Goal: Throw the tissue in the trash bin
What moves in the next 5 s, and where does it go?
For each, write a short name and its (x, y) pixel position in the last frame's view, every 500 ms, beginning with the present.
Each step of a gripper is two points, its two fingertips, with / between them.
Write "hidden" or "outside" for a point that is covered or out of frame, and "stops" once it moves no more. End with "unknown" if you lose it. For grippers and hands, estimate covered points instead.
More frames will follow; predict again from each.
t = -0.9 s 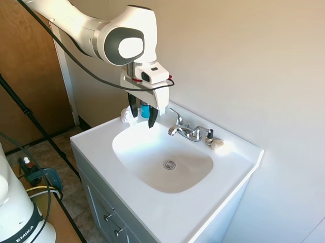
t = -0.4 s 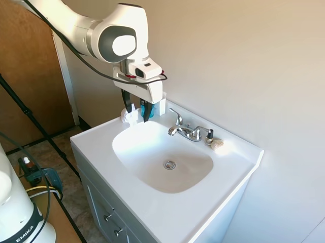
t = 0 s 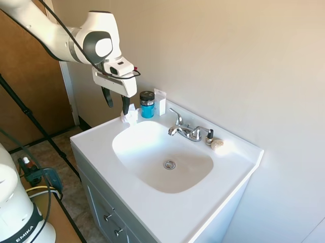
crumpled white tissue: (129, 115) (129, 115) (133, 116) (131, 118) (130, 118) (125, 114) (112, 105) (104, 108) (103, 116) hidden hidden
gripper: (126, 113)/(113, 106) (127, 116)/(115, 111) (134, 117)/(123, 112) (133, 121)/(122, 116) (131, 120)/(125, 118) (128, 117)/(127, 116) (110, 100)/(110, 100) (99, 114)/(99, 114) (101, 119)/(101, 119) (102, 118)/(101, 118) (105, 116)/(100, 114)

